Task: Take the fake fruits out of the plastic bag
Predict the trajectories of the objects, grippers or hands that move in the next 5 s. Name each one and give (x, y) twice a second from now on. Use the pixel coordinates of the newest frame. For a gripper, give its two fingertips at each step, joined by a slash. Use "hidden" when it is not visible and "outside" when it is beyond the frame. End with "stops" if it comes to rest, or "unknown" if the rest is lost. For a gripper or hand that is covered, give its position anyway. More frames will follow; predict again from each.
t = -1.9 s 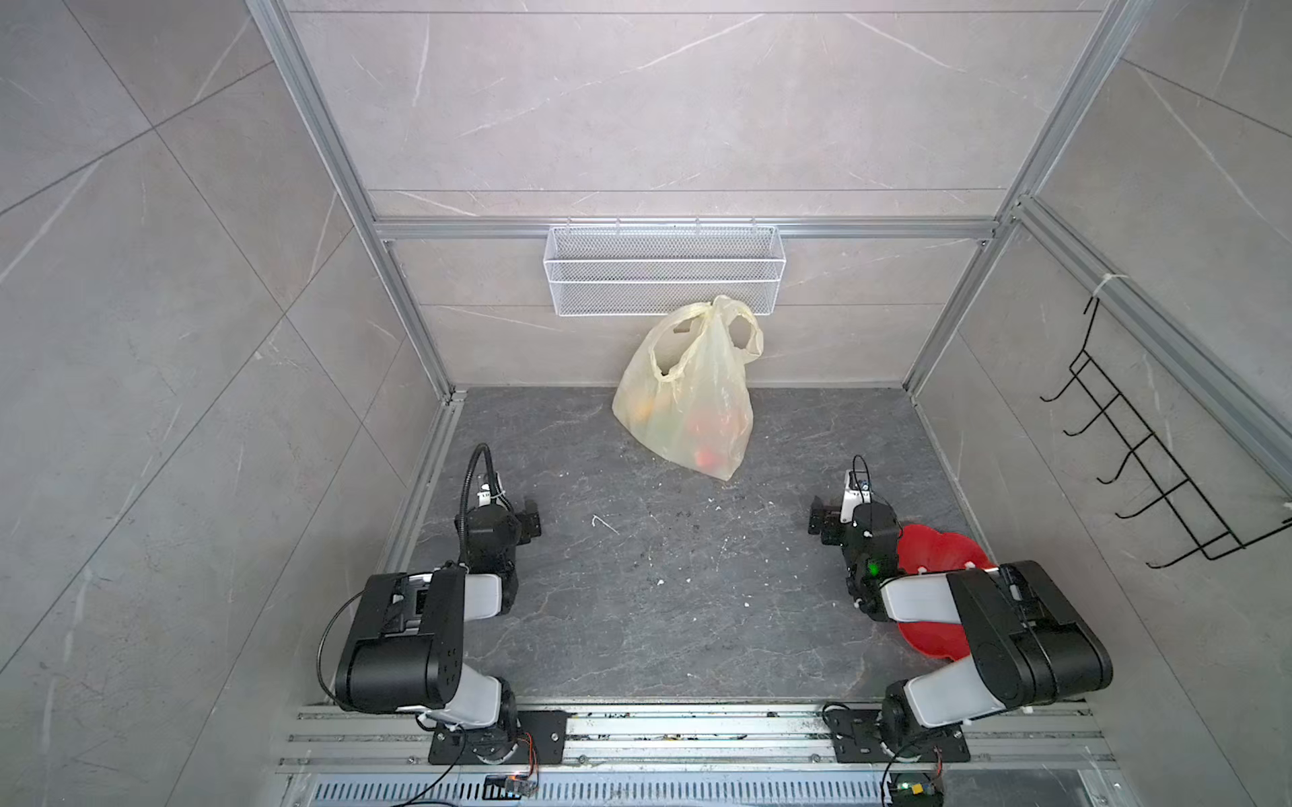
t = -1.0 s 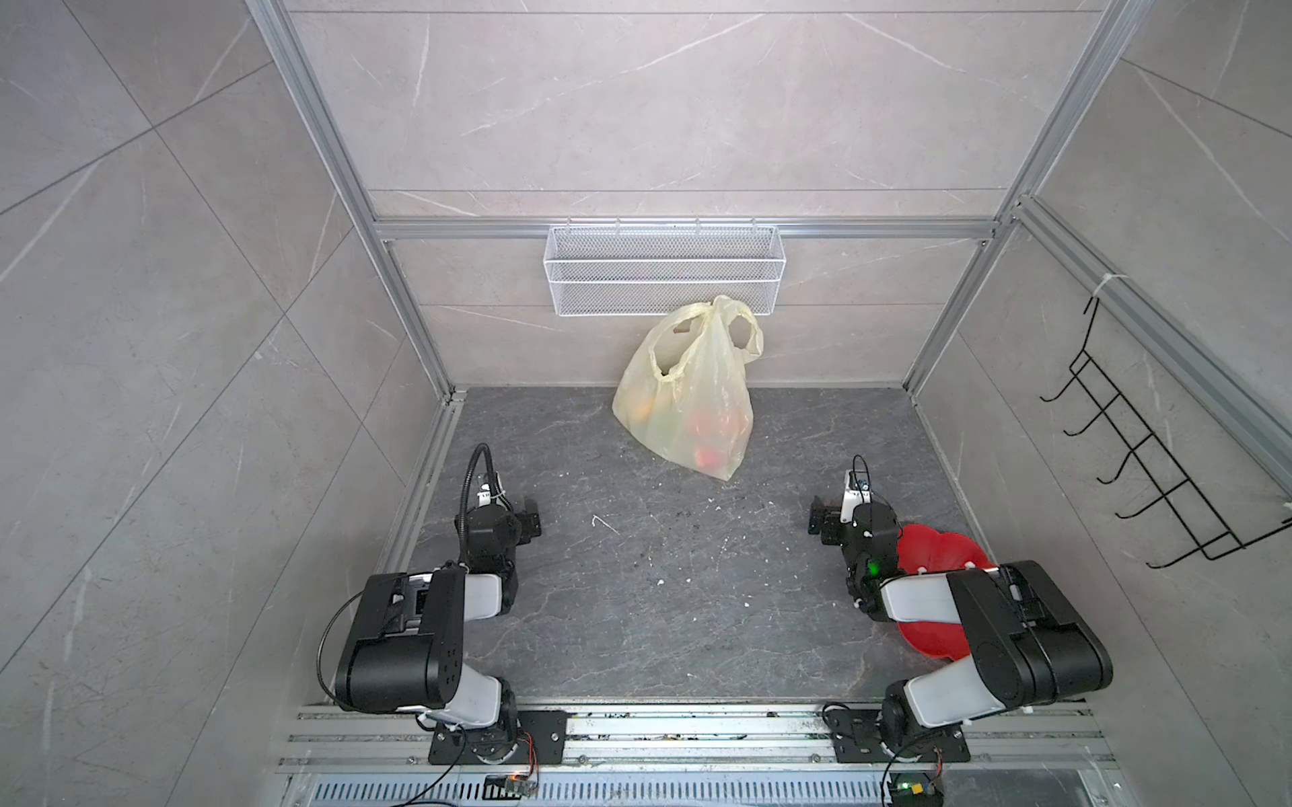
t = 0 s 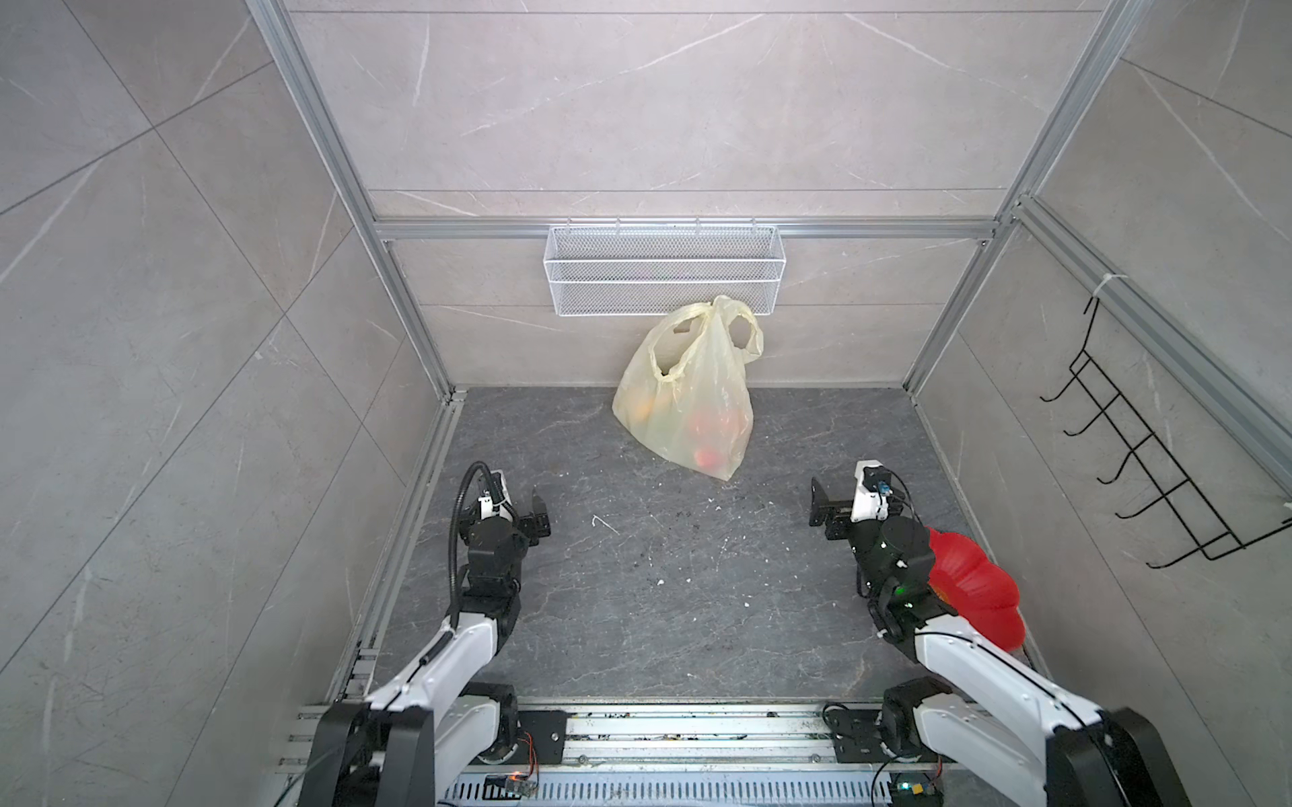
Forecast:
pale yellow plastic bag: (690, 395) (690, 395) (690, 395) (690, 396) (689, 399) (676, 415) (657, 442) (655, 457) (656, 464) (660, 468) (663, 476)
left gripper: (535, 490)/(543, 512) (586, 439)/(590, 462) (637, 388)/(637, 412) (674, 350)/(670, 373) (650, 366)/(647, 385) (619, 409)/(619, 424) (596, 473)/(599, 485) (601, 507)/(604, 516) (608, 525)/(610, 533) (605, 524)/(607, 532) (594, 519)/(596, 529)
right gripper: (814, 478)/(814, 512) (817, 488)/(821, 525) (821, 497)/(828, 537) (818, 504)/(828, 545) (791, 502)/(801, 536) (743, 491)/(753, 523) (680, 463)/(688, 495) (644, 424)/(645, 457) (634, 411)/(634, 438) (665, 441)/(667, 459) (710, 483)/(712, 497)

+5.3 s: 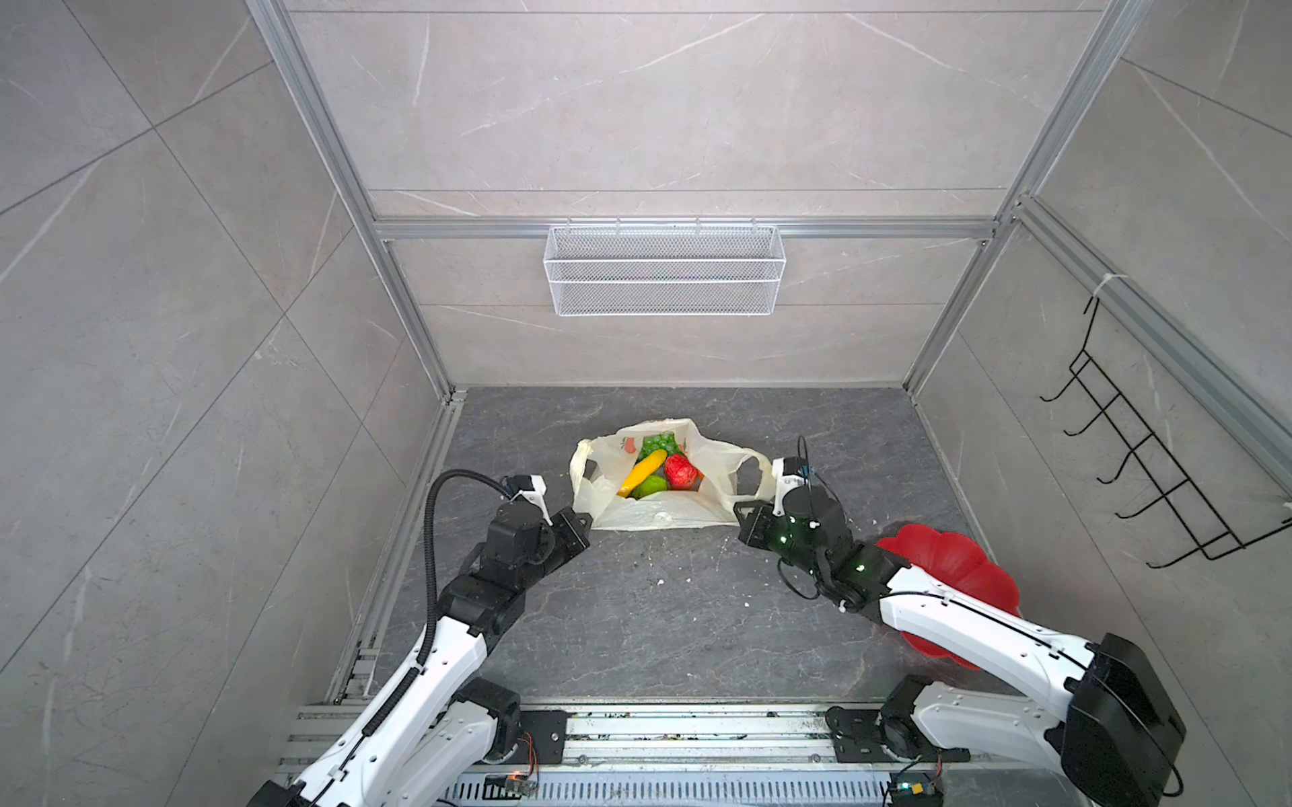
pale yellow plastic bag: (664, 480) (658, 484) (652, 482) (652, 486) (653, 499) (653, 486) (644, 472) (633, 486) (631, 496) (628, 498) (625, 506)
yellow fake banana: (642, 472) (640, 472) (640, 472) (644, 470) (639, 472) (639, 467) (623, 467) (600, 483) (611, 495) stops
red fake fruit: (682, 472) (678, 472) (674, 472) (672, 474) hidden hidden (659, 467) (634, 470) (635, 475) stops
green fake grapes: (658, 446) (654, 446) (650, 448) (652, 446) (642, 452) (639, 451) (625, 451) (600, 463) (599, 473) stops
bumpy green fake fruit: (652, 488) (652, 486) (652, 486) (652, 486) (647, 491) hidden hidden (619, 489) (628, 497) stops
left gripper: (587, 516)/(589, 527) (553, 510)/(559, 531) (608, 502)/(606, 529) (636, 476)/(632, 498) (622, 483)/(617, 497) (605, 471)/(602, 482) (577, 467)/(575, 478) (565, 500)/(563, 510) (568, 519)/(566, 529) (571, 523)/(570, 533) (567, 530)/(566, 540)
right gripper: (737, 508)/(739, 521) (721, 525)/(723, 537) (711, 533)/(713, 545) (705, 533)/(707, 545) (705, 551)/(707, 563) (715, 528)/(716, 540) (721, 500)/(722, 511) (714, 506)/(718, 518) (707, 502)/(712, 522) (677, 495)/(686, 522) (647, 491)/(657, 514)

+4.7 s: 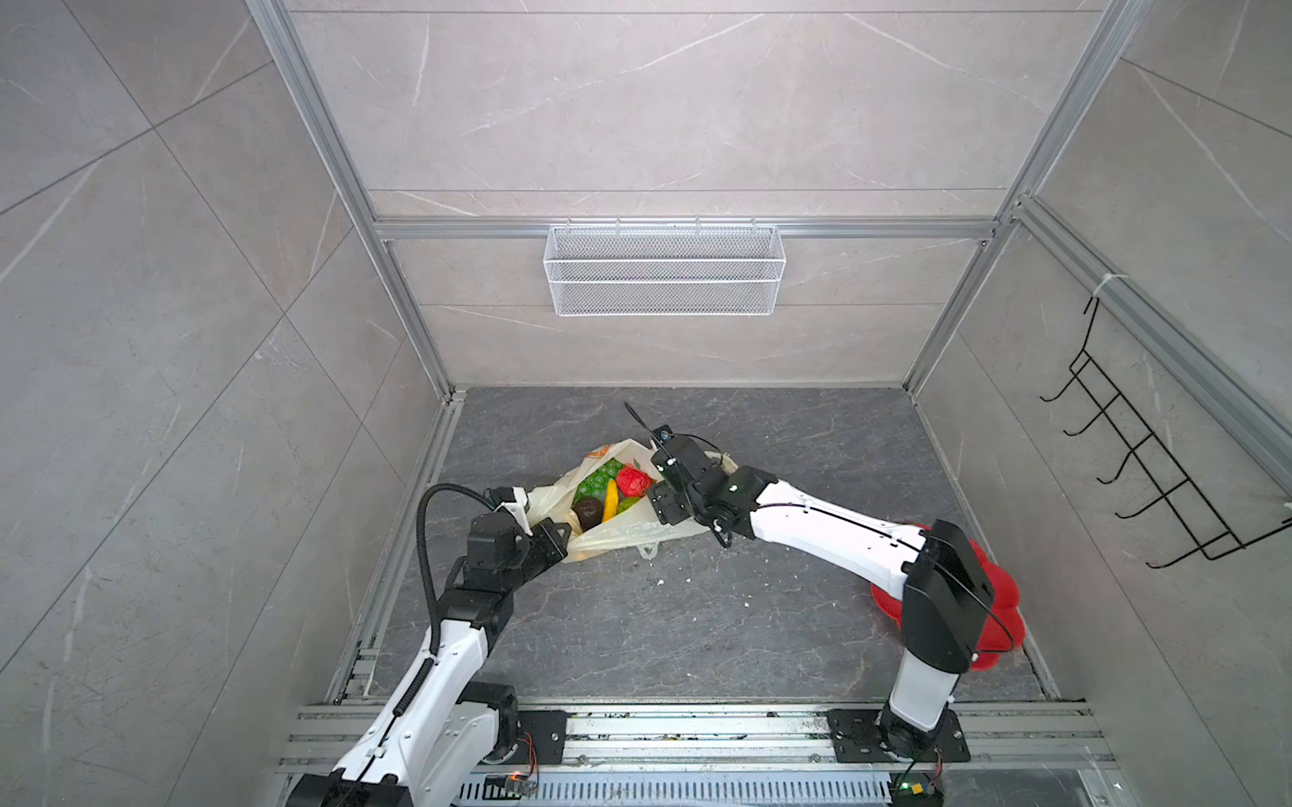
pale yellow plastic bag: (628, 502) (624, 508) (620, 514) (652, 548) (666, 566) (660, 565) (656, 569) (658, 569) (657, 568) (647, 559) (626, 542)
yellow fake banana: (610, 502) (609, 505) (608, 508) hidden hidden hidden hidden hidden hidden (656, 565) (625, 542)
red fake fruit: (634, 482) (631, 485) (628, 488) hidden hidden hidden hidden hidden hidden hidden (644, 521)
green fake grapes: (600, 480) (600, 483) (600, 486) (633, 519) (631, 545) (632, 549) hidden hidden hidden (643, 542) (610, 518)
dark brown fake fruit: (587, 510) (586, 513) (585, 516) hidden hidden hidden hidden hidden hidden (620, 561) (595, 543)
left gripper: (569, 527)/(567, 537) (566, 533)/(565, 543) (563, 539)/(563, 549) (565, 542)/(565, 552) (587, 541)/(585, 553) (576, 558)/(574, 577) (611, 521)/(607, 547) (645, 540)/(634, 560) (642, 534)/(630, 547) (596, 496)/(591, 505) (560, 497)/(558, 507)
right gripper: (652, 494)/(662, 518) (643, 489)/(654, 511) (634, 484)/(646, 504) (718, 506)/(722, 522) (740, 522)/(742, 536) (731, 519)/(733, 533) (725, 522)/(727, 536) (726, 523)/(728, 537) (729, 523)/(732, 537) (719, 517)/(723, 531) (693, 497)/(697, 511)

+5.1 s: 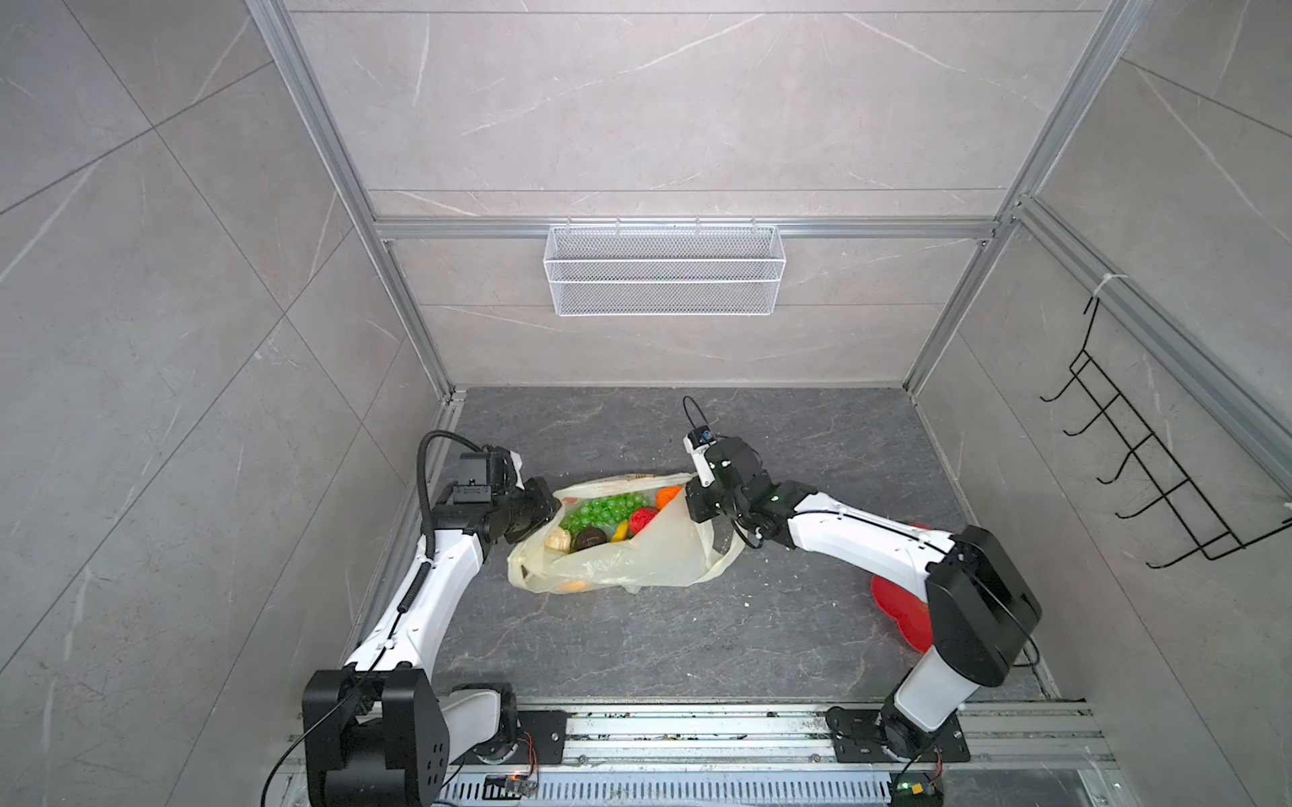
pale yellow plastic bag: (622, 539) (620, 537) (616, 537) (622, 537) (626, 537) (619, 535) (622, 540) (626, 544) (626, 550) (614, 532) (595, 498)
yellow fake banana: (618, 537) hidden hidden (620, 535) (626, 537) (619, 538) (614, 542) (611, 545) (610, 549) (601, 533) (585, 504)
red fake fruit: (644, 521) (636, 518) hidden (644, 521) (648, 535) (643, 531) (642, 533) (646, 533) (646, 533) (633, 514) (610, 484)
green fake grapes: (604, 512) (604, 514) (602, 514) (600, 514) (602, 523) (598, 517) (606, 518) (606, 519) (599, 522) (587, 506) (573, 479)
bumpy green fake fruit: hidden hidden hidden hidden (652, 551) (634, 553) (630, 556) (626, 559) (627, 559) (619, 539) (604, 507)
dark brown fake fruit: (589, 539) (589, 537) (589, 537) (591, 537) (604, 535) (596, 536) (593, 540) (589, 543) (589, 543) (580, 529) (564, 506)
left gripper: (555, 500)/(553, 510) (547, 502)/(545, 512) (547, 496)/(545, 506) (551, 496)/(549, 506) (537, 490)/(535, 500) (548, 501)/(549, 520) (587, 526)/(582, 546) (584, 553)/(576, 568) (576, 582)/(570, 593) (570, 573)/(564, 583) (564, 538)/(558, 550)
right gripper: (688, 492)/(692, 506) (682, 494)/(686, 508) (624, 525)/(626, 555) (648, 559)/(654, 579) (676, 587)/(682, 601) (653, 598)/(659, 614) (647, 604)/(654, 620) (652, 593)/(658, 610) (664, 554)/(667, 573) (656, 510)/(658, 529) (634, 463)/(636, 478)

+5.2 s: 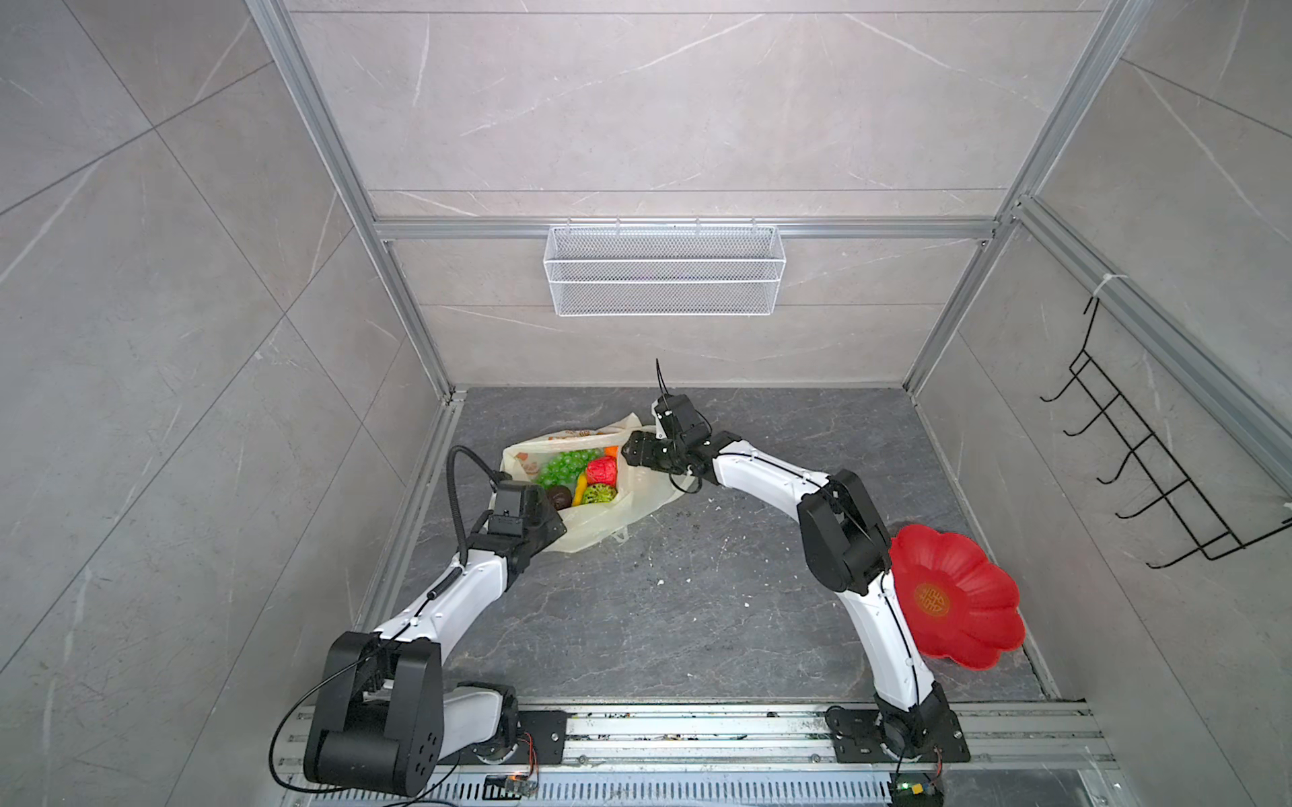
pale yellow plastic bag: (587, 484) (601, 488) (609, 497) (616, 512) (608, 508) (606, 498) (605, 487) stops
yellow fake banana: (579, 492) (588, 504) (591, 511) (595, 516) (589, 516) (584, 509) (579, 503) stops
bumpy green fake fruit: (598, 494) hidden hidden (622, 508) (616, 504) (610, 497) (603, 490) stops
left gripper: (561, 525)/(555, 537) (588, 555)/(582, 567) (591, 565)/(585, 577) (589, 569)/(583, 581) (581, 565)/(575, 577) (583, 559)/(577, 572) stops
right gripper: (626, 444)/(628, 458) (614, 457)/(616, 478) (633, 464)/(634, 483) (676, 478)/(676, 496) (658, 474)/(658, 492) (667, 474)/(669, 494) (677, 474)/(680, 495) (747, 479)/(748, 504) (847, 506)/(852, 533) (858, 535)/(874, 557) (857, 545)/(875, 562)

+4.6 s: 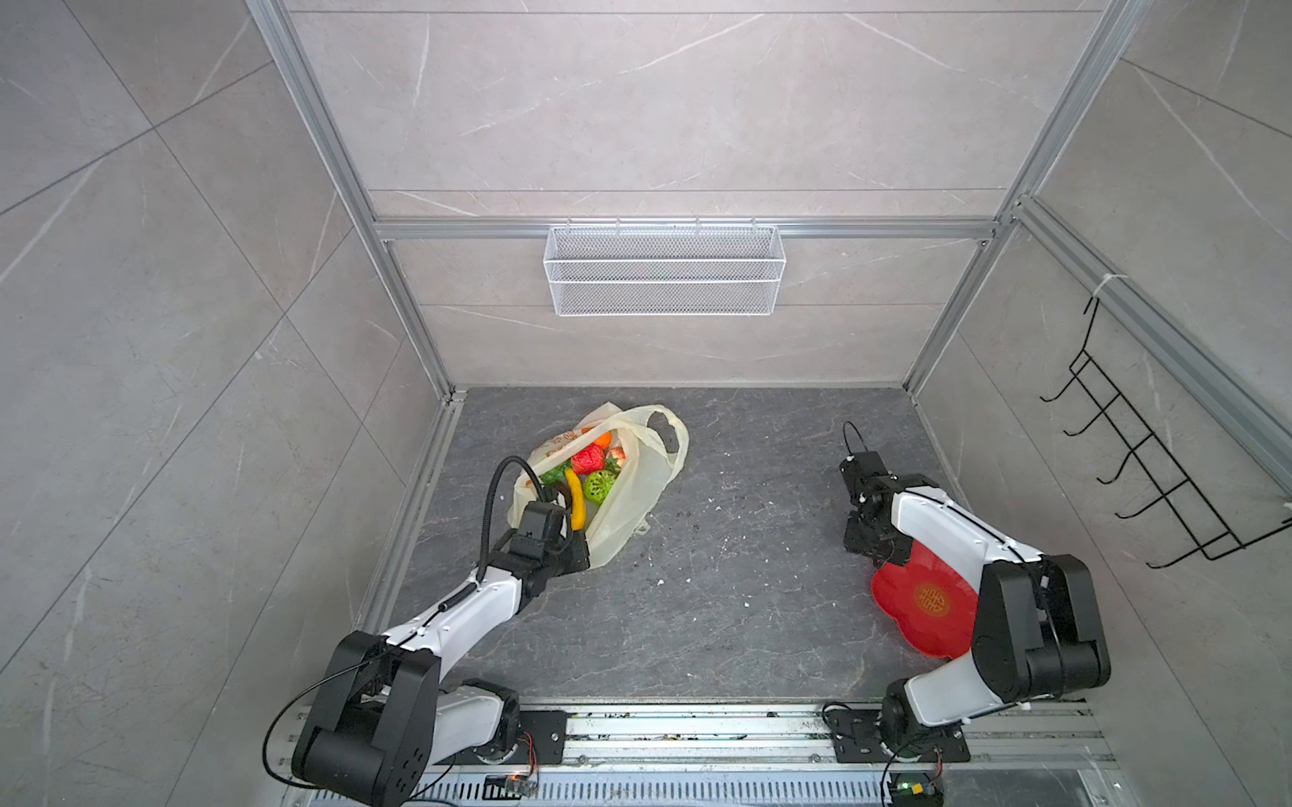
pale yellow plastic bag: (604, 480) (604, 480) (604, 480) (604, 480) (604, 480) (604, 480) (604, 480) (604, 480) (605, 482) (603, 494) (597, 519)
red flower-shaped bowl: (945, 595) (943, 593) (899, 586) (845, 578) (791, 572) (772, 578) (765, 581) (761, 581) (748, 577) stops
yellow fake banana: (575, 498) (575, 498) (575, 498) (575, 498) (575, 498) (575, 498) (576, 499) (578, 500) (581, 502) (578, 513) (574, 535)
red fake fruit: (587, 460) (587, 460) (587, 460) (587, 460) (587, 460) (587, 460) (587, 460) (587, 460) (589, 460) (591, 467) (591, 490)
bumpy green fake fruit: (600, 486) (600, 486) (600, 486) (600, 486) (600, 486) (600, 486) (600, 486) (600, 486) (601, 486) (600, 494) (597, 513)
left gripper: (585, 551)/(579, 563) (585, 551)/(579, 563) (585, 551)/(579, 563) (584, 551)/(578, 563) (583, 551)/(577, 563) (583, 551)/(577, 563) (585, 552)/(579, 564) (588, 553)/(582, 565) (591, 556)/(585, 568) (584, 570)/(578, 582) (570, 600)/(564, 612)
right gripper: (858, 541)/(876, 561) (856, 546)/(874, 563) (816, 552)/(834, 565) (766, 559)/(784, 568) (715, 571)/(734, 577) (690, 594)/(712, 597) (739, 587)/(750, 602) (807, 570)/(803, 601) (782, 571)/(778, 600) (769, 546)/(768, 578) (665, 534)/(671, 566)

